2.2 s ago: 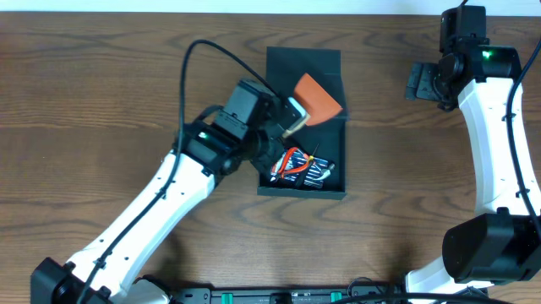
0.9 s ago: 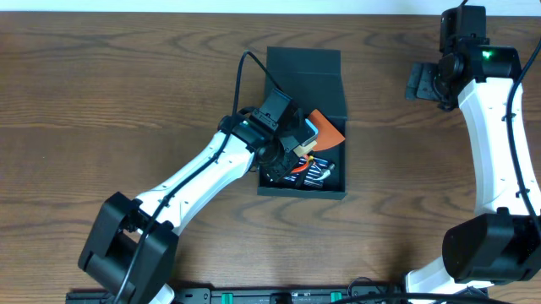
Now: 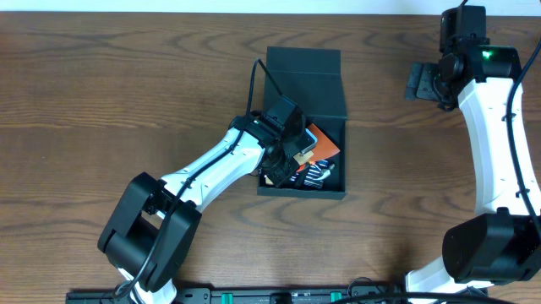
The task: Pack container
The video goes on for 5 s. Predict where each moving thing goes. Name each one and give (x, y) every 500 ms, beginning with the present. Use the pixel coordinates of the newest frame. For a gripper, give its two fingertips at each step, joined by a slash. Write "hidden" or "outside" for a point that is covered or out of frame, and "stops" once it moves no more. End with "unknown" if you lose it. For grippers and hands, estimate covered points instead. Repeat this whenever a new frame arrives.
robot's left gripper: (285, 172)/(286, 173) (281, 166)/(290, 177) (284, 148)/(296, 164) (253, 99)/(274, 109) (155, 108)/(199, 96) (152, 106)/(183, 95) (219, 102)/(219, 102) (221, 93)/(221, 93) (230, 86)/(231, 86) (235, 95)/(235, 95) (241, 97)/(241, 96)
robot's right gripper: (418, 89)/(465, 98) (418, 89)/(465, 98) (418, 89)/(465, 98) (418, 89)/(465, 98) (405, 86)/(450, 96) (410, 91)/(410, 91) (384, 109)/(384, 109) (367, 112)/(367, 112) (363, 109)/(363, 109) (358, 112)/(358, 112) (361, 109)/(361, 109)

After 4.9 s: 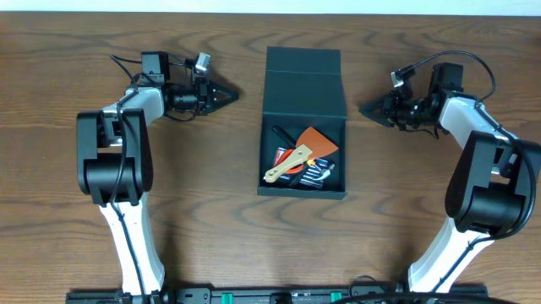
robot's left gripper: (238, 96)/(238, 96) (245, 98)/(245, 98) (251, 109)/(251, 109) (255, 109)/(255, 109) (257, 109)/(257, 109) (258, 99)/(258, 99) (259, 94)/(259, 94) (259, 94)/(259, 94) (252, 99)/(252, 98) (271, 106)/(271, 106) (274, 95)/(274, 95)
robot's right gripper: (361, 109)/(361, 109) (359, 116)/(359, 116) (358, 114)/(358, 114) (348, 108)/(348, 108) (347, 109)/(347, 109) (343, 108)/(343, 108) (341, 104)/(341, 104) (340, 104)/(340, 104) (340, 104)/(340, 104) (340, 105)/(340, 105) (334, 106)/(334, 106)

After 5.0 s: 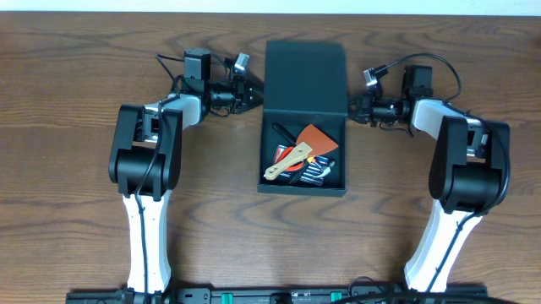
dark box with hinged lid: (303, 119) (307, 106) (307, 98) (307, 98) (308, 101) (308, 114) (303, 144) (302, 149) stops
robot's left gripper: (274, 95)/(274, 95) (276, 85)/(276, 84) (267, 78)/(267, 77) (270, 73)/(270, 73) (271, 72)/(271, 71) (279, 68)/(279, 68) (279, 62)/(279, 62) (269, 53)/(269, 53) (222, 28)/(222, 28) (216, 21)/(215, 20) (207, 30)/(205, 31)
robot's right gripper: (334, 106)/(334, 106) (335, 95)/(335, 95) (335, 86)/(335, 86) (338, 73)/(338, 73) (336, 75)/(336, 75) (335, 71)/(335, 71) (314, 84)/(314, 84) (333, 74)/(342, 79) (354, 67)/(378, 67) (375, 86)/(413, 86) (380, 108)/(424, 108)

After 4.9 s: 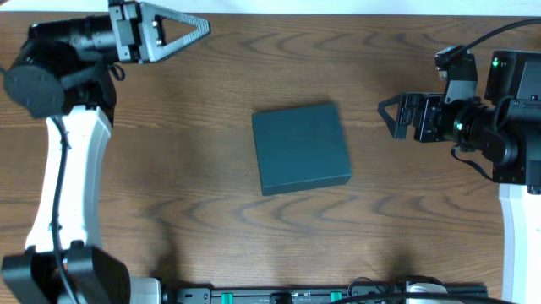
robot's right gripper: (380, 107)/(423, 107) (380, 108)/(424, 108) (381, 108)/(424, 108) (381, 108)/(424, 108) (399, 101)/(449, 102) (422, 99)/(493, 80) (391, 143)/(450, 125) (375, 162)/(427, 146) (372, 166)/(421, 153) (378, 166)/(424, 160) (375, 171)/(419, 167)

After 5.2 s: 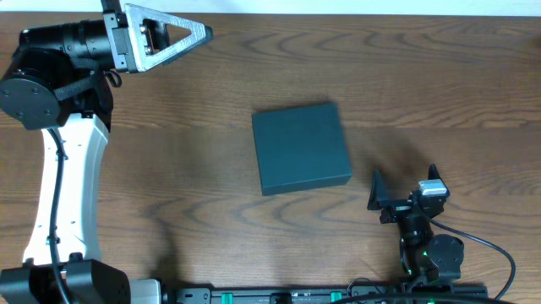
robot's left gripper: (210, 30)/(202, 31) (210, 30)/(202, 31) (210, 30)/(202, 31) (188, 19)/(179, 15) (159, 3)/outside (124, 21)/(160, 1) (61, 67)/(123, 54) (73, 132)/(130, 121) (101, 154)/(151, 146) (117, 163)/(163, 156) (122, 165)/(166, 160)

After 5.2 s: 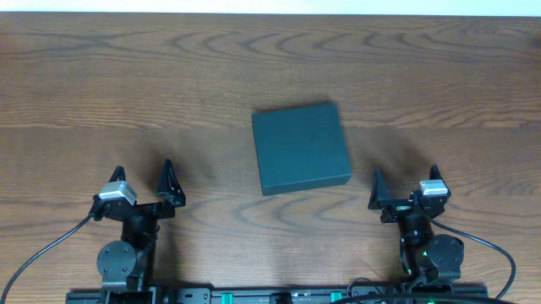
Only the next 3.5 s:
robot's left gripper: (124, 167)/(167, 161) (127, 172)/(170, 166) (132, 174)/(177, 172) (135, 173)/(182, 175) stops

